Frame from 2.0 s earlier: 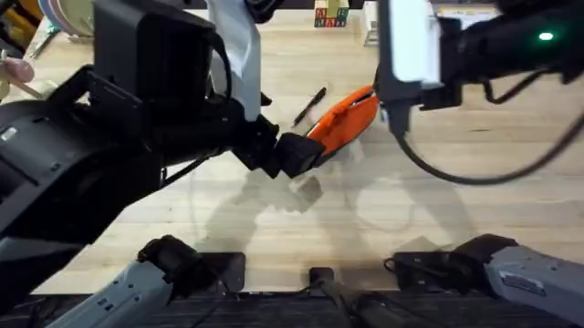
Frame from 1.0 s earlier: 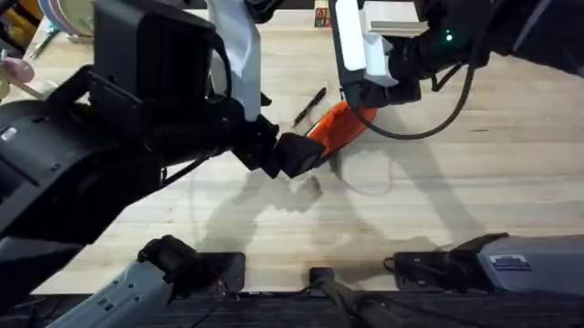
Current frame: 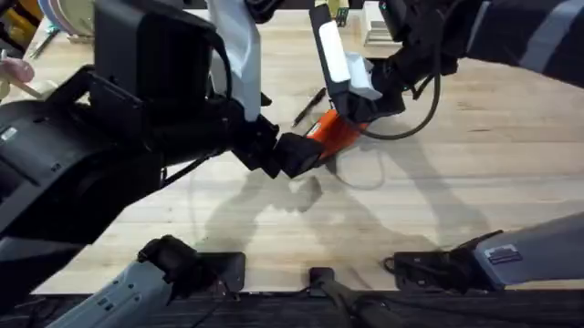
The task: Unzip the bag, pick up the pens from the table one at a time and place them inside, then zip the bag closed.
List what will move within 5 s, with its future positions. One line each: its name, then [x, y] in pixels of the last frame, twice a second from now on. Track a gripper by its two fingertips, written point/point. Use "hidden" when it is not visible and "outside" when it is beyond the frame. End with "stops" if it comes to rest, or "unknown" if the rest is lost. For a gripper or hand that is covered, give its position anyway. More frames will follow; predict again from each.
robot's left gripper: [273, 102]/[314, 135] [274, 103]/[314, 136] [274, 103]/[314, 136] [274, 103]/[314, 136] [274, 103]/[314, 136] [274, 103]/[314, 136] [274, 103]/[314, 136] [274, 103]/[314, 136] [261, 97]/[304, 128] [262, 80]/[303, 102] [273, 87]/[309, 106]
robot's right gripper: [347, 115]/[347, 115] [343, 112]/[343, 112] [341, 107]/[341, 107] [340, 105]/[340, 105] [346, 126]/[336, 90] [347, 127]/[336, 88] [358, 123]/[347, 78] [386, 131]/[384, 72] [409, 135]/[439, 69] [414, 135]/[451, 69] [414, 135]/[451, 69]

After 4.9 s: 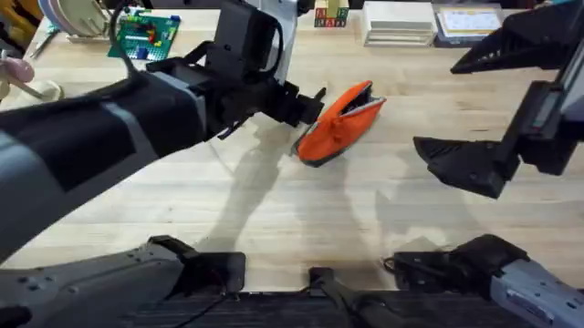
black pen: [309, 108] [309, 108] [309, 108] [309, 108] [309, 107] [309, 107] [305, 98] [328, 70] [361, 76] [371, 73] [382, 79]
robot's left gripper: [273, 84]/[309, 102] [276, 89]/[311, 107] [281, 94]/[313, 110] [284, 99]/[315, 114] [295, 108]/[304, 112] [303, 110]/[303, 110] [300, 100]/[300, 100] [320, 73]/[321, 73] [351, 81]/[352, 81] [358, 80]/[358, 80] [371, 83]/[371, 83]

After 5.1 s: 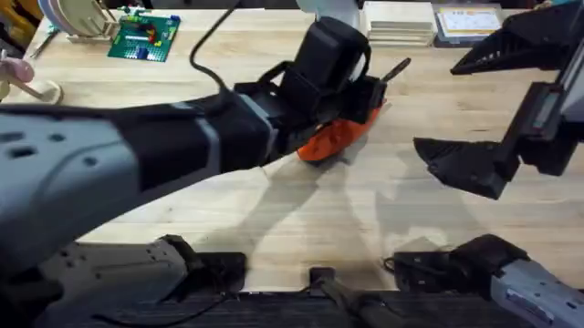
orange zippered pouch: [339, 124] [339, 125] [337, 126] [337, 126] [336, 126] [334, 128] [331, 130] stops
black pen: [384, 80] [372, 97] [358, 104] [363, 99] [368, 94] hidden hidden hidden hidden hidden hidden
robot's left gripper: [373, 87]/[373, 87] [366, 99]/[366, 99] [356, 107]/[356, 107] [358, 100]/[359, 100] [363, 92]/[363, 93] [346, 114]/[346, 114] [336, 118]/[345, 122] [321, 113]/[358, 131] [319, 98]/[361, 118] [300, 97]/[345, 125] [262, 121]/[305, 158]

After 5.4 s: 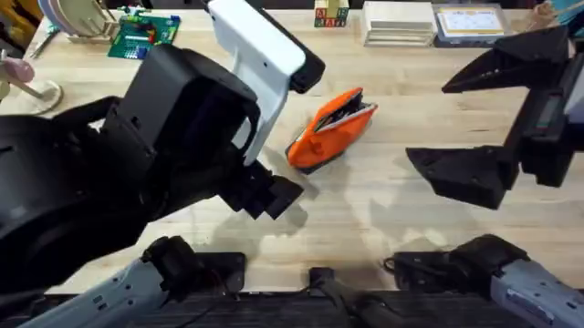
robot's left gripper: [246, 137]/[287, 174] [262, 141]/[284, 193] [261, 132]/[279, 185] [256, 122]/[271, 175] [264, 126]/[274, 172] [268, 124]/[277, 172] stops
robot's right gripper: [407, 146]/[442, 87] [402, 136]/[444, 101] [401, 133]/[445, 105] [400, 135]/[443, 106] [389, 147]/[430, 116] [355, 157]/[393, 131] [322, 165]/[359, 138] [297, 168]/[332, 144] [293, 154]/[330, 135] [301, 150]/[323, 139] [309, 146]/[311, 145]

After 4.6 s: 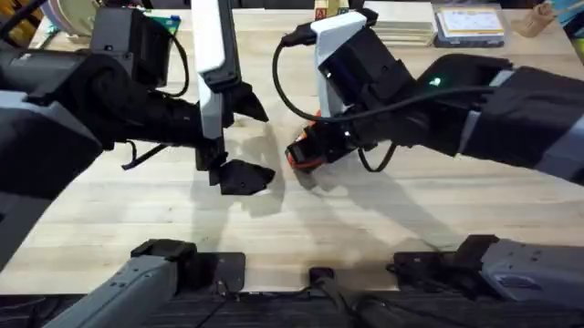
robot's left gripper: [269, 121]/[278, 169] [269, 121]/[278, 169] [269, 121]/[278, 169] [269, 121]/[278, 169] [283, 124]/[289, 164] [308, 125]/[311, 163] [314, 144]/[314, 145] stops
robot's right gripper: [302, 150]/[322, 140] [309, 146]/[310, 146] [312, 138]/[312, 138] [314, 134]/[314, 134] [311, 130]/[312, 130] [311, 130]/[312, 130] [312, 129]/[312, 129] [333, 120]/[333, 120] [381, 94]/[381, 94] [398, 97]/[398, 97] [398, 99]/[399, 99]

